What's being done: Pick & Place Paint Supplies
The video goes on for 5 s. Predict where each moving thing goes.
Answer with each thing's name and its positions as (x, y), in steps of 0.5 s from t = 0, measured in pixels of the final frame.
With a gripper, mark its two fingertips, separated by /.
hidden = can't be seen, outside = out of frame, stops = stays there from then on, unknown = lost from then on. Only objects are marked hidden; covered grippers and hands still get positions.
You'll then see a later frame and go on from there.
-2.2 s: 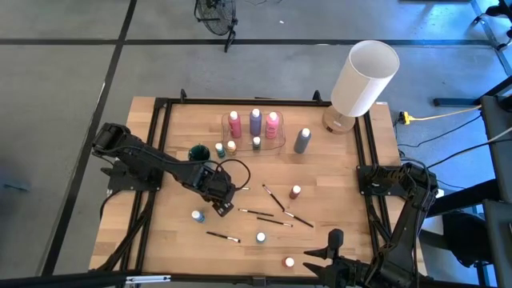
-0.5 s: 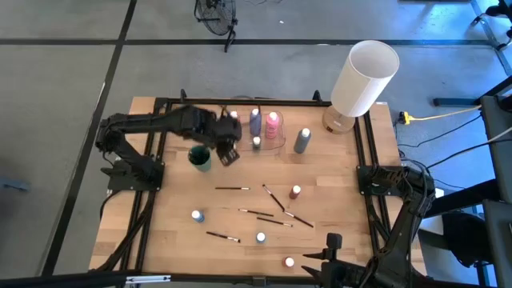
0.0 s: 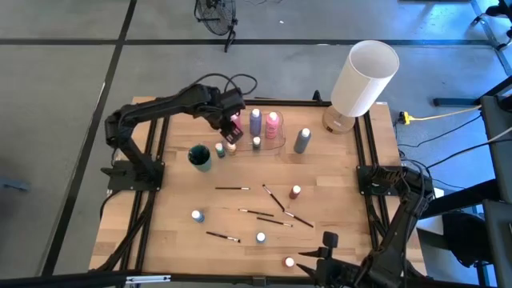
robot's left gripper: (226, 125)/(230, 131) (231, 129)/(237, 133) (231, 131)/(237, 134) (232, 134)/(238, 137) (232, 133)/(238, 137) (232, 132)/(237, 136) (232, 132)/(238, 136) (230, 135)/(235, 138) stops

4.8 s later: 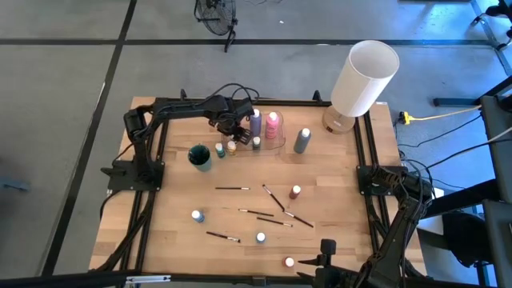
robot's left gripper: (232, 136)/(238, 139) (233, 137)/(239, 141) (231, 136)/(239, 141) (232, 138)/(241, 143) (232, 138)/(240, 143) (230, 137)/(239, 142) (225, 134)/(234, 139) (216, 132)/(225, 139) (222, 163)/(225, 175) (240, 181)/(238, 194) (249, 188)/(246, 200)

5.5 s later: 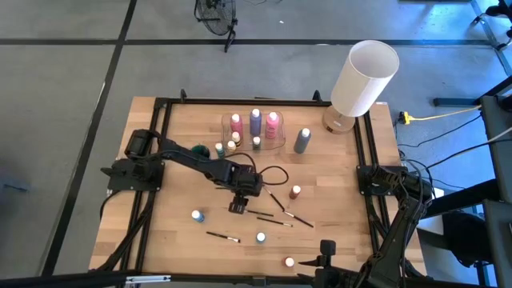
robot's left gripper: (251, 189)/(249, 200) (251, 187)/(249, 198) (251, 187)/(248, 198) (248, 186)/(248, 197) (248, 187)/(247, 194) (247, 190)/(247, 192) (247, 191)/(247, 191) (251, 193)/(251, 193) (256, 182)/(256, 182) (239, 162)/(239, 162) (216, 143)/(216, 143)

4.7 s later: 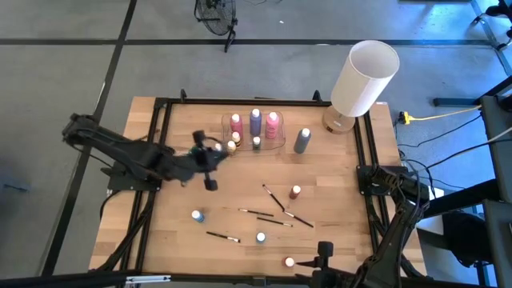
robot's left gripper: (230, 153)/(230, 153) (210, 141)/(210, 141) (203, 140)/(203, 140) (198, 138)/(198, 138) (200, 143)/(200, 143) (202, 146)/(202, 147) (203, 150)/(203, 150) (202, 151)/(203, 151) (203, 152)/(203, 152) (203, 149)/(205, 153) (204, 144)/(209, 155)

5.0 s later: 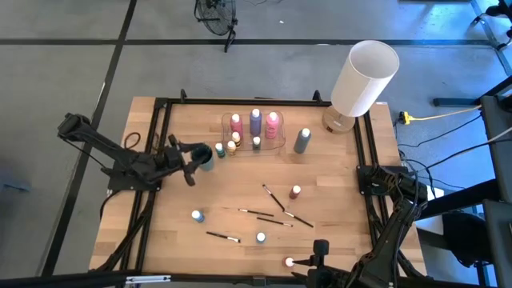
robot's left gripper: (204, 144)/(209, 155) (209, 140)/(211, 154) (215, 131)/(217, 142) (219, 133)/(222, 142) (219, 138)/(222, 148) (223, 138)/(226, 147) (219, 140)/(222, 149) stops

